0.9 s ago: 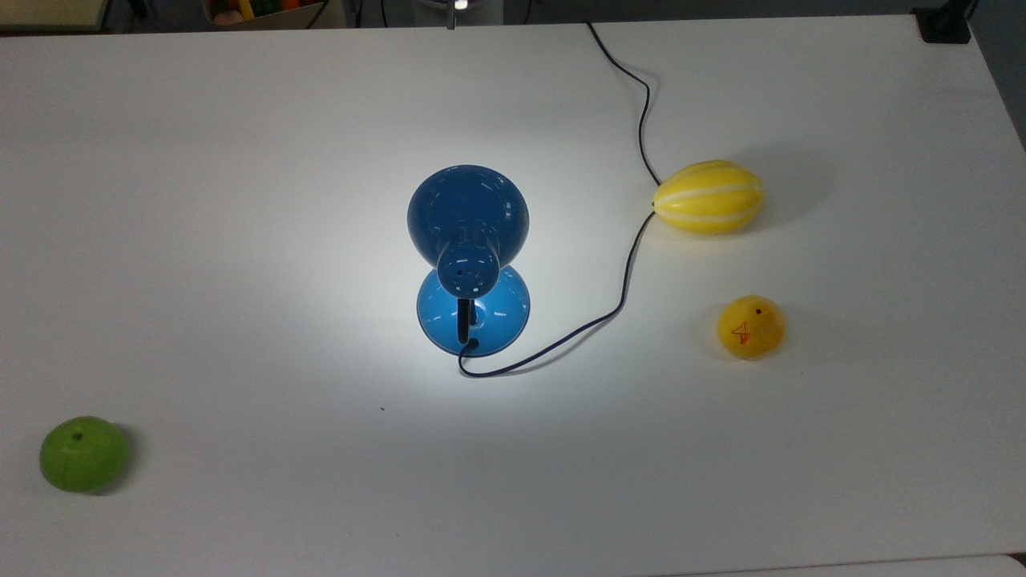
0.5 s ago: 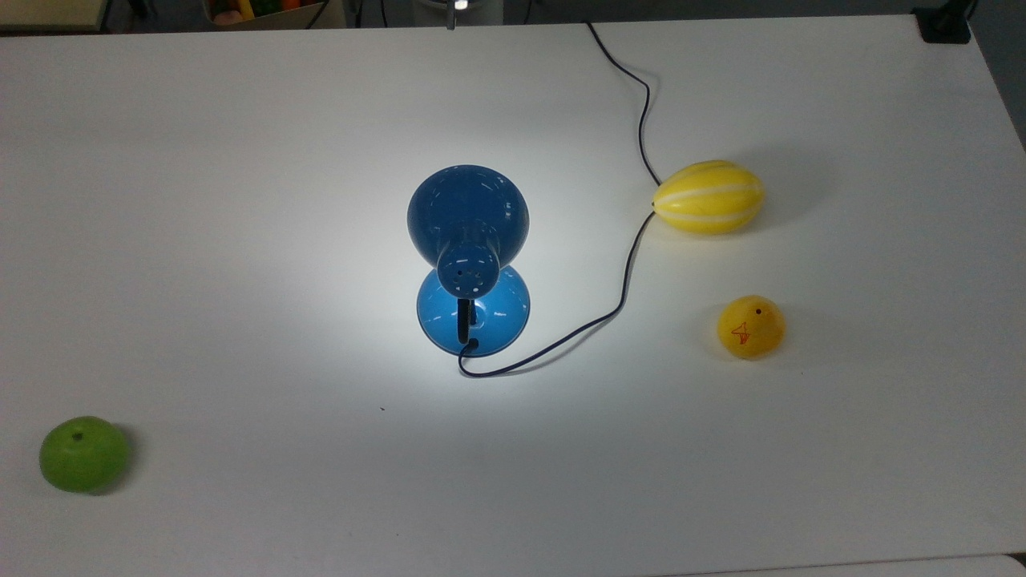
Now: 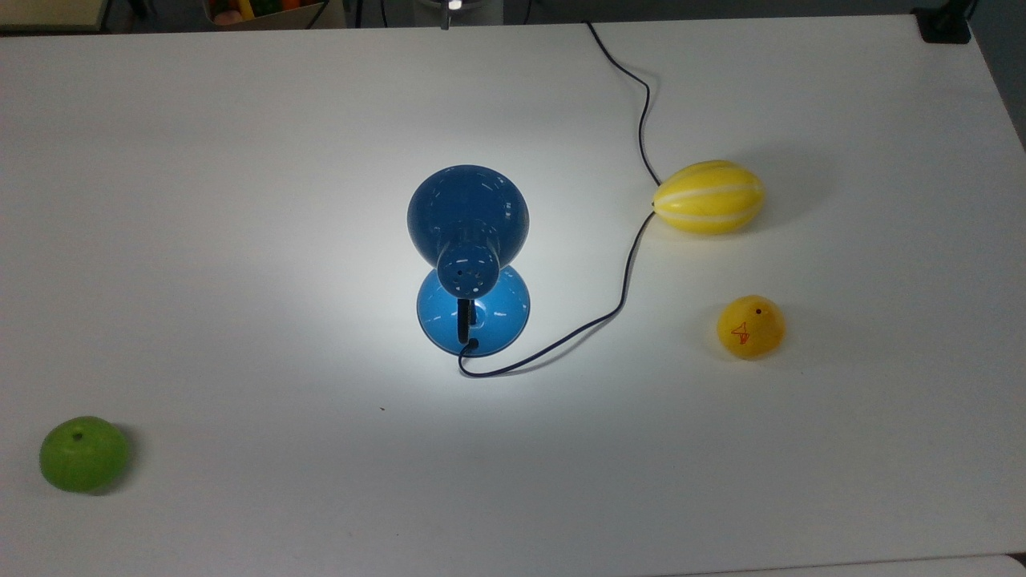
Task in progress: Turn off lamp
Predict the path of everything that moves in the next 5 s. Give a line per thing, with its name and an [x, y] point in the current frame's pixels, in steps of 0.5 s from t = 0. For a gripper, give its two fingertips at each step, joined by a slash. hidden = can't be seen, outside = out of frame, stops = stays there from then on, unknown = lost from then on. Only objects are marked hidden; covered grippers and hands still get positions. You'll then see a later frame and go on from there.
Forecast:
black robot gripper: [444, 27]/[449, 27] [434, 27]/[439, 27] [405, 34]/[484, 42] [391, 35]/[481, 45] [410, 43]/[442, 46] [420, 59]/[428, 59] [434, 102]/[442, 102] [457, 160]/[464, 160] [473, 210]/[479, 210] [476, 244]/[483, 244] [479, 257]/[485, 257]

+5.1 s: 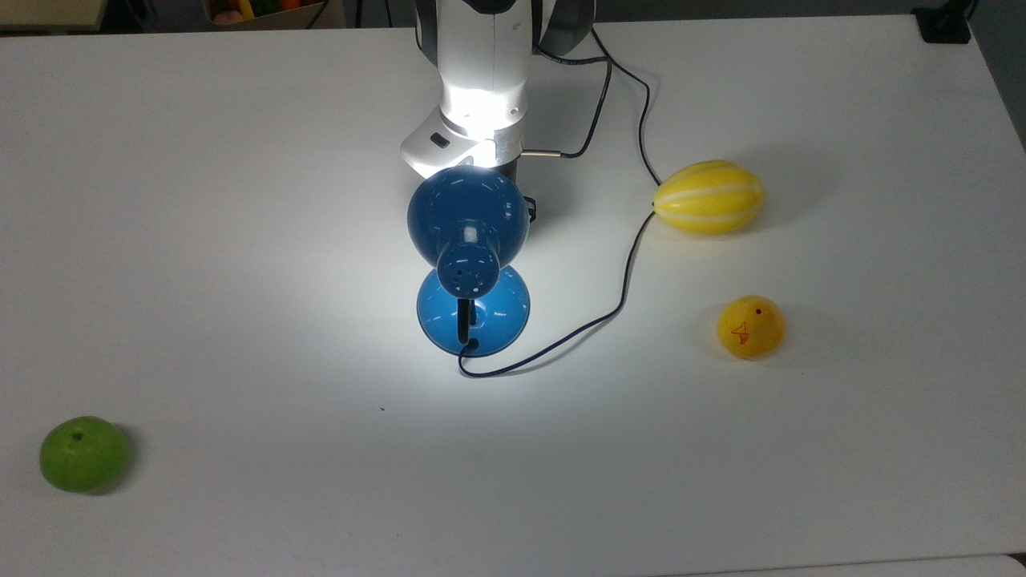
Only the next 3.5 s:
black robot gripper: [479, 260]/[486, 260] [475, 263]/[481, 263] [470, 264]/[476, 264] [470, 264]/[476, 264] [468, 263]/[475, 263] [461, 228]/[467, 228] [443, 137]/[451, 139] [431, 66]/[439, 67]

